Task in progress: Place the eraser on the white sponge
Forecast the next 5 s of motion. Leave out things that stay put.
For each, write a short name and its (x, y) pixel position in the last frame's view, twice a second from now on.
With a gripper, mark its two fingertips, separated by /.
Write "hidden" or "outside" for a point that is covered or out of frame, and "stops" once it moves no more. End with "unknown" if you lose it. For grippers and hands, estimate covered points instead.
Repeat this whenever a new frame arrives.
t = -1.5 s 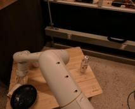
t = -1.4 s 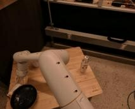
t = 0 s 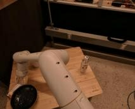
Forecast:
black eraser with white label: (15, 91) (16, 90) (16, 90) (17, 90) (17, 90) (17, 90) (16, 90) (15, 89) (13, 82) (27, 81) (40, 80)
robot's right gripper: (27, 87)/(14, 82) (28, 86)/(14, 82) (28, 86)/(14, 82) (27, 86)/(14, 82) (26, 85)/(12, 81) (26, 84)/(13, 81) (26, 86)/(14, 82) (22, 84)/(18, 83) (19, 76)/(17, 76) (30, 74)/(27, 73) (46, 76)/(45, 75)

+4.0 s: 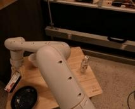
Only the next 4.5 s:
black eraser with white label: (13, 82) (27, 81) (40, 80) (43, 79) (44, 77) (46, 76) (47, 75) (48, 73) stops
robot's right gripper: (19, 76)/(17, 76) (30, 74)/(27, 73) (46, 76)/(45, 75) (49, 76)/(47, 74) (50, 75)/(48, 73) (52, 74)/(50, 72) (53, 74)/(52, 73) (55, 73)/(53, 69) (57, 76)/(51, 66) (57, 77)/(51, 66)

